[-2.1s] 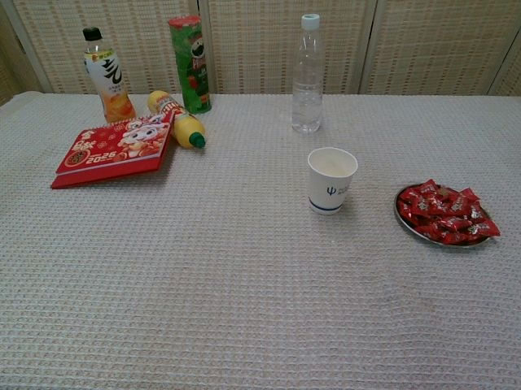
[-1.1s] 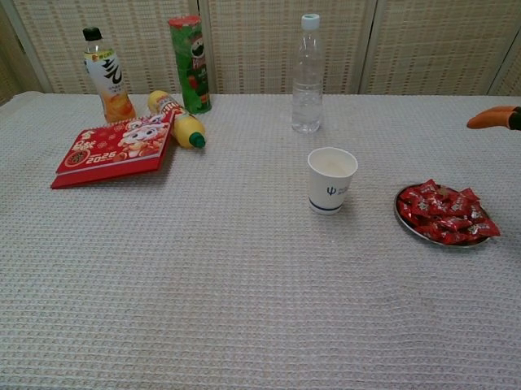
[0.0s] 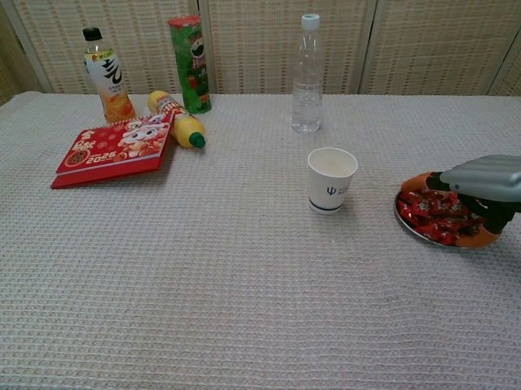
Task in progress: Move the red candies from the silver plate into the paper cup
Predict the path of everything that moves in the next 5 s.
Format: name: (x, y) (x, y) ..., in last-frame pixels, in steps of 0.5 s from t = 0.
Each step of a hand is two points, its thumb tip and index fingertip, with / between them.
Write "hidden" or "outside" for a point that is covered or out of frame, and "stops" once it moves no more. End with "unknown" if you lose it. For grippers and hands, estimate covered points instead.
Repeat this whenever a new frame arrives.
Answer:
red wrapped candy: (430, 201) (435, 201) (443, 204) (450, 210) (456, 214) (455, 212) (448, 190) (428, 148) (368, 134) (338, 139) (325, 144)
red wrapped candy: (431, 193) (442, 196) (451, 199) (457, 204) (462, 206) (463, 204) (463, 183) (444, 143) (383, 129) (352, 134) (339, 139)
red wrapped candy: (453, 208) (455, 209) (460, 213) (465, 217) (468, 220) (470, 217) (476, 197) (460, 158) (397, 145) (365, 150) (351, 154)
red wrapped candy: (475, 211) (475, 211) (479, 211) (487, 211) (500, 210) stops
right robot hand: (453, 241)/(402, 189) (456, 239)/(414, 199) (458, 234)/(429, 204) (458, 232)/(440, 212) (455, 229)/(450, 214) (454, 225)/(451, 210) (448, 202)/(451, 188) (426, 161)/(433, 148) (365, 147)/(373, 136) (336, 152)/(344, 140) (323, 156)/(331, 145)

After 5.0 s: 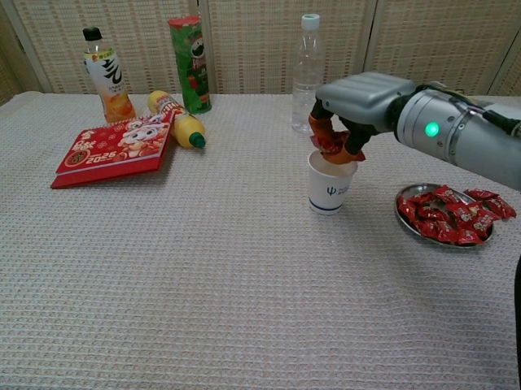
red wrapped candy: (325, 144) (325, 149) (325, 149) (325, 148) (324, 149) (323, 146) (321, 145) (282, 195) (254, 229) (250, 234) (250, 234)
red wrapped candy: (339, 139) (338, 144) (338, 144) (337, 143) (336, 146) (330, 150) (321, 167) stops
right robot hand: (323, 156)/(331, 145) (323, 161)/(330, 149) (322, 161)/(330, 150) (322, 159)/(330, 149) (320, 163)/(327, 151) (322, 158)/(325, 146) (323, 154)/(325, 143) (316, 152)/(320, 145) (332, 160)/(303, 110) (322, 161)/(273, 101) (281, 165)/(199, 110)

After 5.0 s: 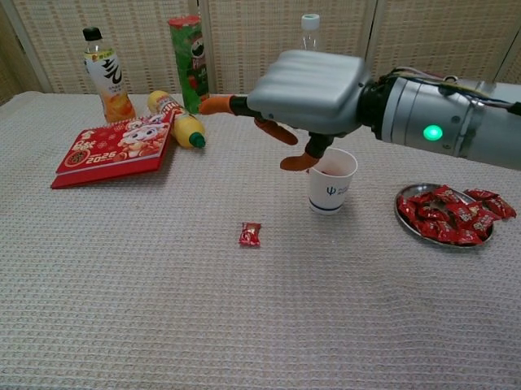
red wrapped candy: (250, 234) (250, 234) (250, 234) (250, 234) (250, 234) (250, 234) (250, 234) (249, 231) (243, 215) (300, 134) (321, 152)
right robot hand: (281, 165)/(199, 110) (277, 204)/(199, 166) (280, 236)/(209, 201) (279, 235)/(227, 210) (271, 234)/(242, 219) (264, 238)/(238, 223) (259, 239)/(241, 228) (255, 237)/(241, 228) (246, 222)/(239, 214) (305, 141)/(296, 131) (330, 141)/(315, 135)

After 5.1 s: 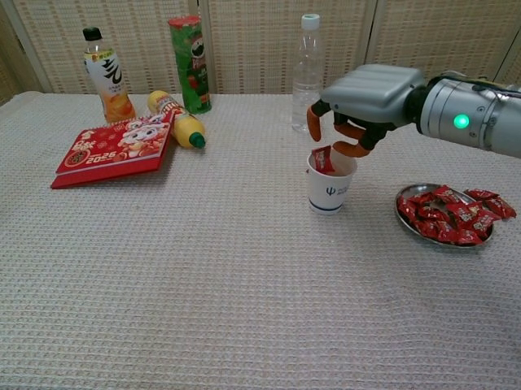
red wrapped candy: (323, 160) (326, 184) hidden hidden hidden hidden hidden hidden hidden hidden hidden
red wrapped candy: (319, 171) (319, 171) (319, 171) hidden hidden hidden (323, 135) (335, 146) (335, 176) stops
right robot hand: (333, 145)/(317, 140) (343, 129)/(315, 110) (344, 143)/(325, 126) (327, 163)/(310, 156) (325, 167)/(316, 162) (322, 155)/(315, 149) (328, 138)/(321, 132) (345, 142)/(327, 126) (353, 154)/(317, 115) (455, 164)/(431, 141) (498, 193)/(479, 176)

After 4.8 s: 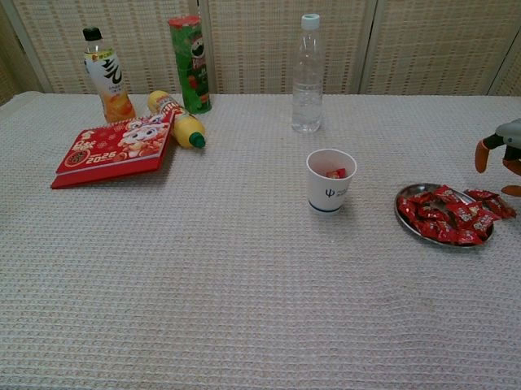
red wrapped candy: (481, 196) (481, 196) (484, 198) (484, 180) (405, 142) (346, 151) (330, 167) (327, 171) stops
right robot hand: (501, 190)/(480, 171) (493, 198)/(477, 183) (482, 206)/(471, 195) (478, 188)/(476, 181) (399, 150)/(399, 143) (358, 154)/(350, 140) (383, 160)/(360, 130) (472, 193)/(439, 158) (515, 211)/(487, 187) (511, 216)/(493, 202) (509, 220)/(490, 204)

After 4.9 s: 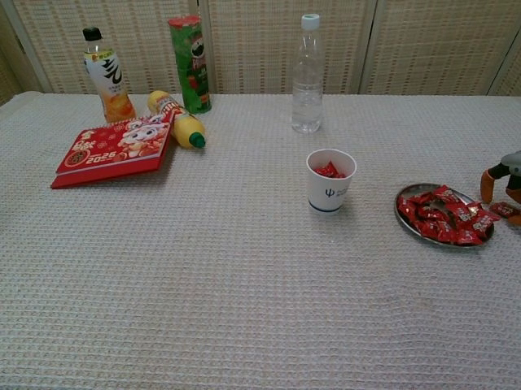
red wrapped candy: (505, 210) (512, 215) (503, 191) (405, 138) (348, 151) (324, 170) stops
right robot hand: (508, 219)/(487, 202) (515, 223)/(501, 209) (504, 198)/(498, 187) (404, 146)/(400, 134) (358, 148)/(339, 125) (380, 170)/(351, 140) (443, 196)/(416, 173) (447, 211)/(425, 193) (444, 218)/(420, 198) (443, 223)/(422, 205) (441, 225)/(432, 210)

